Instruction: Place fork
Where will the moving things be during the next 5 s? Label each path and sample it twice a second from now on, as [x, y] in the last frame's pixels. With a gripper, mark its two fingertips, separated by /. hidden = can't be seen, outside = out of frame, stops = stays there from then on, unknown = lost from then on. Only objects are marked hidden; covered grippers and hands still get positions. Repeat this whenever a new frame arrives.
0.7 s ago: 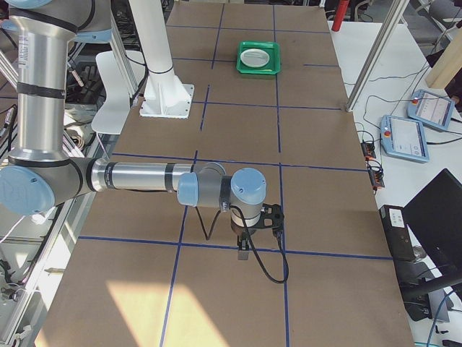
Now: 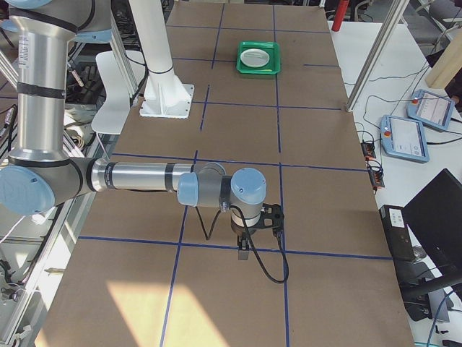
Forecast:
pale green plastic fork: [255, 56] [255, 56] [255, 56] [255, 56] [255, 56] [255, 56] [255, 56] [255, 56] [255, 56] [257, 51] [259, 46]
right gripper: outside outside outside [257, 46]/[257, 44] [254, 53]/[254, 51] [252, 57]/[252, 54] [252, 57]/[252, 55] [251, 57]/[251, 56] [251, 57]/[251, 56] [253, 52]/[253, 51] [255, 47]/[255, 46]

